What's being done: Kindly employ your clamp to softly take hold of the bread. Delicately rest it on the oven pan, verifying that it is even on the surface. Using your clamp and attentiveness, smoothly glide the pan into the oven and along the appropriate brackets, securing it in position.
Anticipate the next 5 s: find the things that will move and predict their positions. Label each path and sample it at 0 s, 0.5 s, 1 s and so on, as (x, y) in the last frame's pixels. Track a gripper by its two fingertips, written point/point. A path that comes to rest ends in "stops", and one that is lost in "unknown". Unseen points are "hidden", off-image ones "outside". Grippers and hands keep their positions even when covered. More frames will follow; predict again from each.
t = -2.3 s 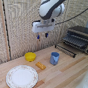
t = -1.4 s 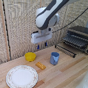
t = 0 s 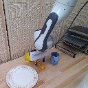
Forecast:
golden bread loaf: (41, 66) (41, 66) (40, 66) (39, 65) (40, 58) (40, 50) (40, 43) (42, 37) (49, 31) (58, 30) (63, 32)
gripper: (44, 61)/(37, 64) (44, 63)/(37, 66) (44, 65)/(37, 68) (42, 64)/(38, 66) (42, 57)/(37, 58) (43, 49)/(38, 50) (44, 43)/(39, 42) (45, 36)/(40, 36) (53, 31)/(49, 30) (61, 30)/(57, 29) (67, 32)/(62, 31)

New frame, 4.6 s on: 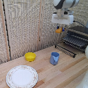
golden bread loaf: (59, 30) (64, 32) (65, 34) (69, 36) (72, 37) (73, 39) (73, 40) stops
gripper: (63, 30)/(58, 29) (67, 32)/(63, 31) (68, 34)/(64, 33) (71, 35)/(67, 34) (75, 37)/(72, 37) (77, 38)/(73, 38) (77, 38)/(72, 36) (79, 29)/(72, 28) (76, 25)/(68, 24) (73, 24)/(65, 24) (73, 22)/(65, 23)

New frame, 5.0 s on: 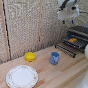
gripper: (73, 22)/(65, 23) (74, 21)/(66, 23) (75, 19)/(66, 23) (72, 20)/(64, 24) (71, 20)/(64, 25) (69, 20)/(64, 26) (65, 24)/(61, 30) (63, 27)/(59, 34) (60, 30)/(58, 36) (60, 31)/(57, 38) (63, 32)/(60, 39)

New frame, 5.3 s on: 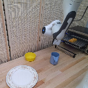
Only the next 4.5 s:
dark ridged oven pan: (76, 40) (76, 40) (76, 40) (76, 40) (76, 40) (76, 40) (77, 39) (78, 39) (80, 39) (82, 38)
gripper: (66, 34)/(64, 40) (70, 36)/(67, 42) (73, 38)/(70, 44) (73, 39)/(71, 45) (73, 42)/(71, 45) (72, 44)/(72, 44) (73, 42)/(72, 42) (73, 42)/(73, 42) (75, 42)/(75, 42) (79, 41)/(78, 41)

